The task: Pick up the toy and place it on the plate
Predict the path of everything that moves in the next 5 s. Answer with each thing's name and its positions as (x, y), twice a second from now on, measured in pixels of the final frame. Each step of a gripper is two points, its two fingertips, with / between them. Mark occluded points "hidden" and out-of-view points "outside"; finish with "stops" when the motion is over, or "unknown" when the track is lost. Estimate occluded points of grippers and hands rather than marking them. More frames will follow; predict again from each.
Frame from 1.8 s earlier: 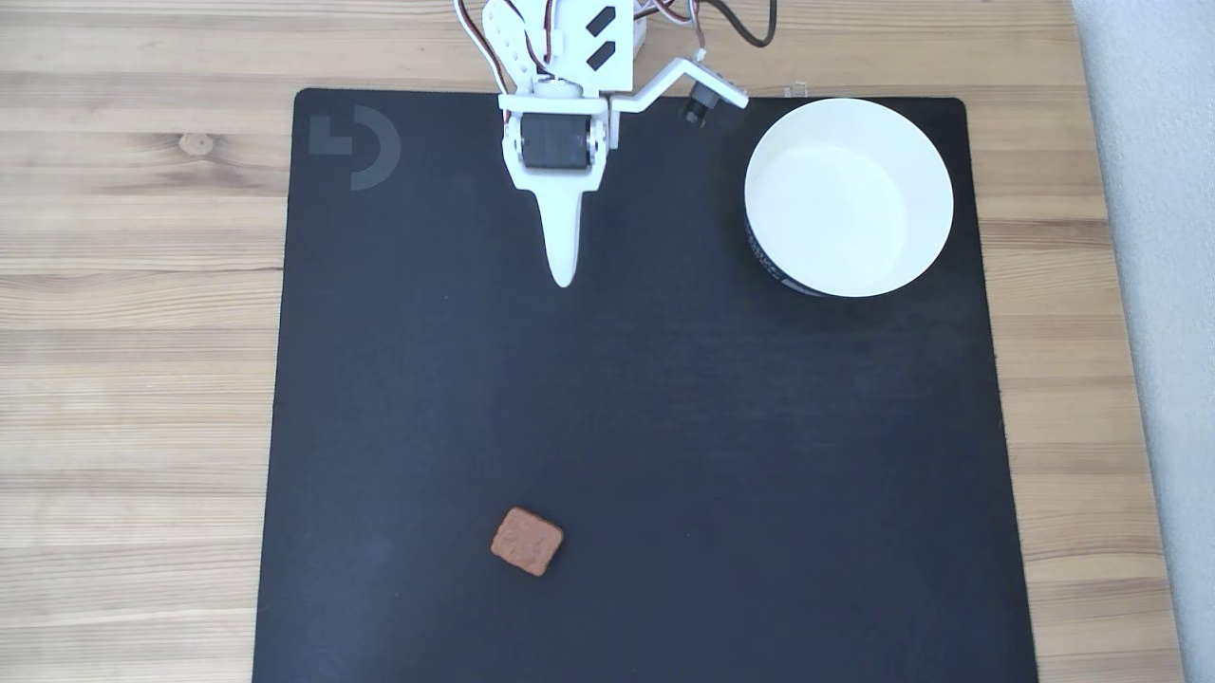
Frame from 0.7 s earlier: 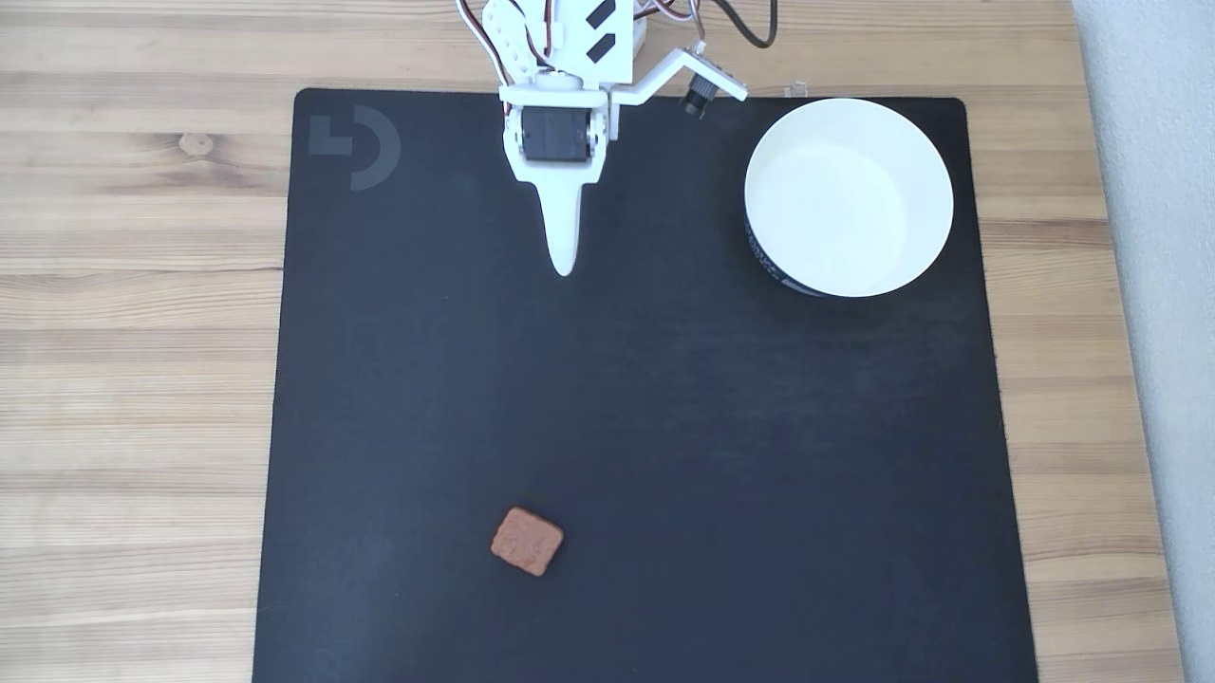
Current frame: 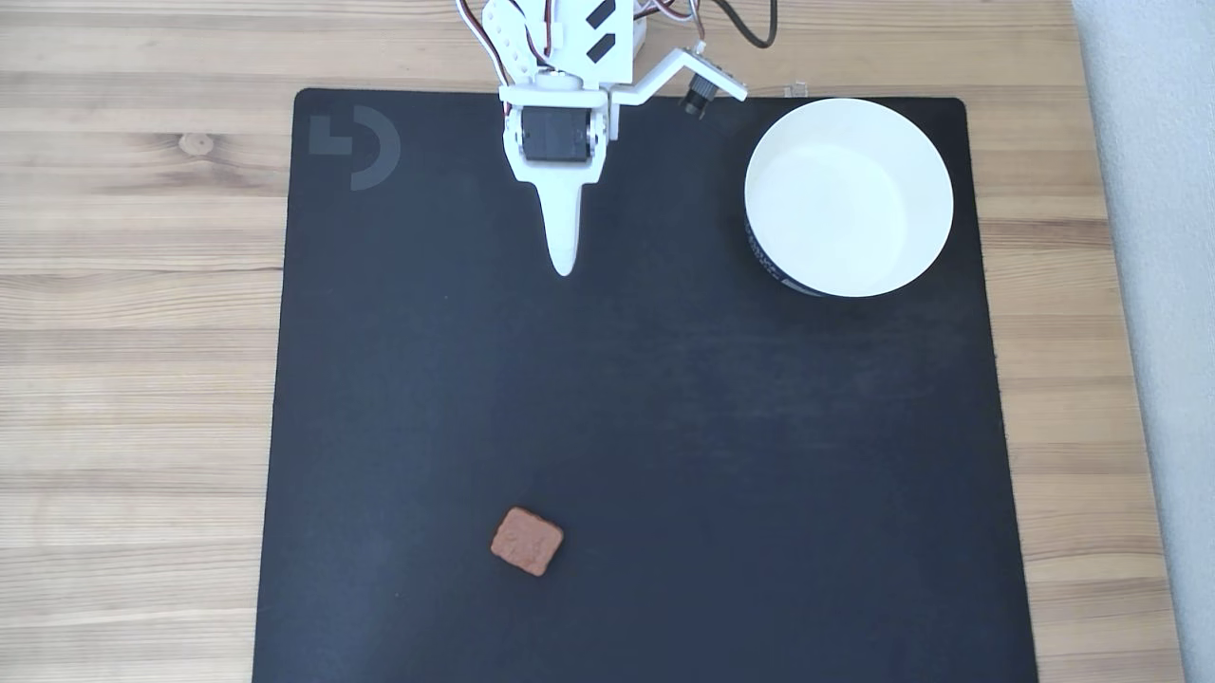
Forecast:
gripper: (565, 272)/(565, 272) (565, 272)/(565, 272) (565, 272)/(565, 272) (565, 272)/(565, 272) (565, 271)/(565, 271) (562, 262)/(562, 262) (546, 381)/(545, 381) (532, 506)/(532, 506) (532, 587)/(532, 587) (533, 589)/(533, 589) (536, 569)/(536, 569)

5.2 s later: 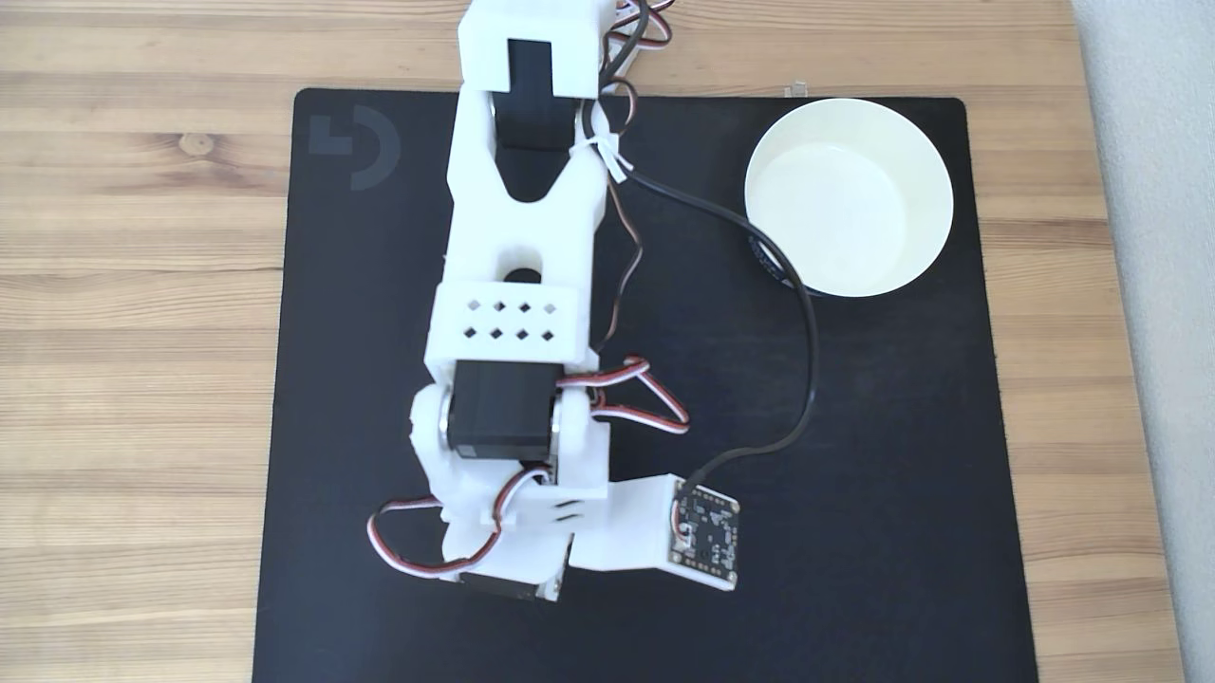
gripper: (535, 569)/(535, 569) (538, 542)/(512, 612) (540, 531)/(505, 602) (544, 523)/(493, 582) (542, 491)/(493, 549) (541, 505)/(496, 567) (544, 500)/(502, 560) (546, 499)/(506, 556) (547, 492)/(516, 537) (547, 494)/(534, 513) (547, 498)/(535, 514)

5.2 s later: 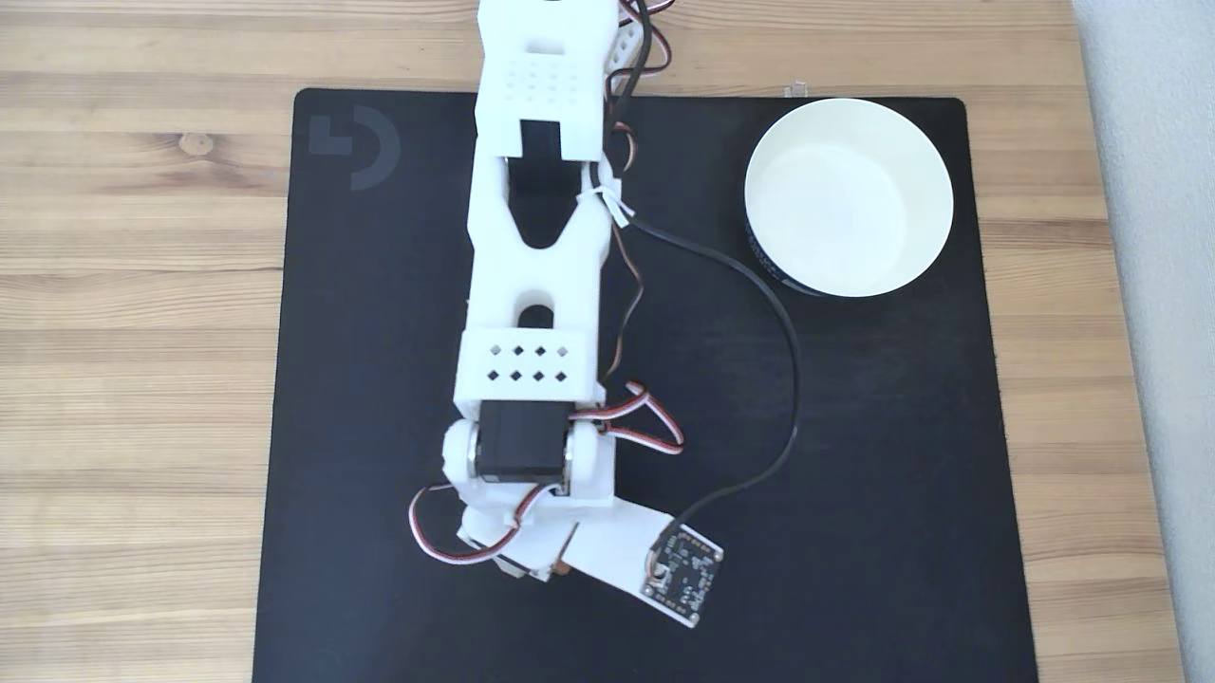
brown square toy: (551, 546) (666, 575) (852, 487) (1016, 356) (992, 196) (889, 143) (847, 177) (822, 264) stops
gripper: (557, 528)/(545, 546) (646, 569)/(635, 592) (804, 518)/(801, 542) (1037, 322)/(1044, 338) (968, 189)/(976, 201) (849, 155)/(853, 167) (830, 170)/(835, 194) (830, 170)/(835, 197) (770, 223)/(770, 224) (577, 294)/(577, 294) (566, 279)/(566, 279)

